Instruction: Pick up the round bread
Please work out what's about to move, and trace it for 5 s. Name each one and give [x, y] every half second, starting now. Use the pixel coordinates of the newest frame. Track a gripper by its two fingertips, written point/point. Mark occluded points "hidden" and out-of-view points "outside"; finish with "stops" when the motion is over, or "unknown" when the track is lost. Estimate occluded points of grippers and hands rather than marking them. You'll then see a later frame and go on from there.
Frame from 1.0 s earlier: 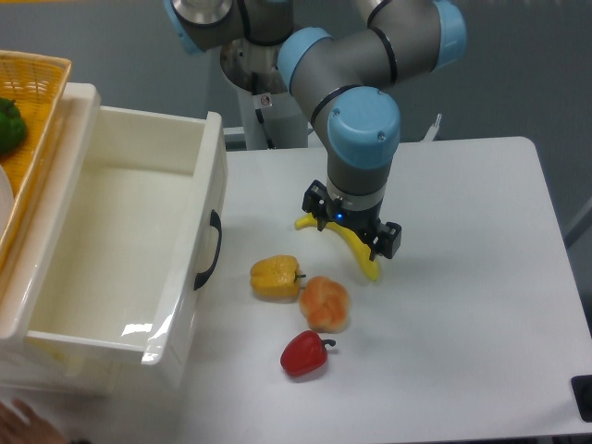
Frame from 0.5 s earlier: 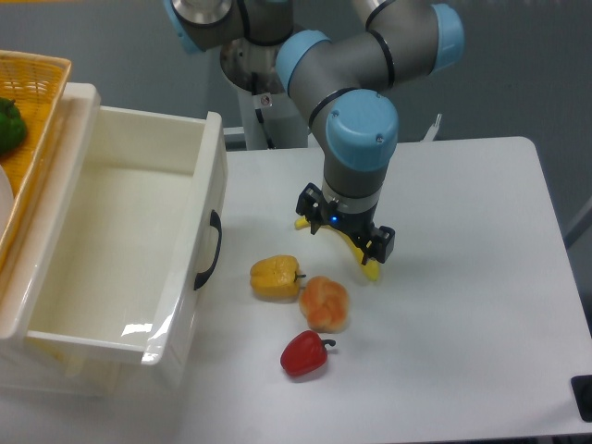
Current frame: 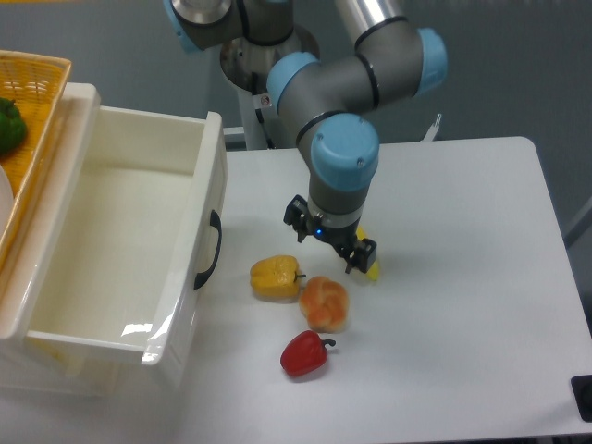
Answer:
gripper: [349, 265]/[305, 237] [332, 283]/[291, 256] [346, 296]/[302, 272] [356, 308]/[311, 290] [355, 315]/[309, 303] [353, 317]/[307, 303] [351, 316]/[305, 303] [352, 317]/[306, 304] [349, 317]/[308, 305] [336, 315]/[321, 310] [340, 317]/[331, 315]

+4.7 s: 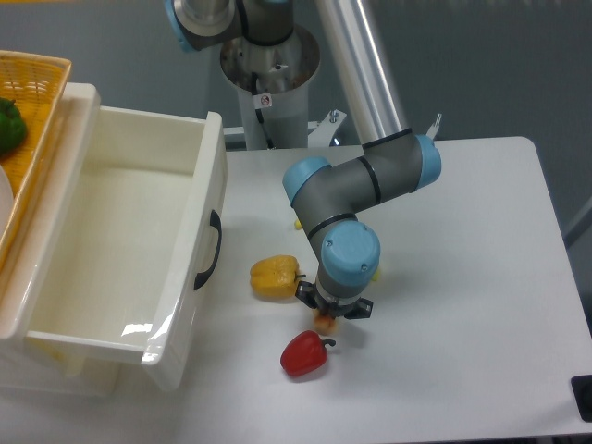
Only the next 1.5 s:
round bread roll: [327, 310] [328, 298] [329, 287] [329, 262]
gripper: [333, 314]/[324, 311] [343, 318]/[333, 315] [343, 311]/[333, 306] [338, 261]/[329, 254]

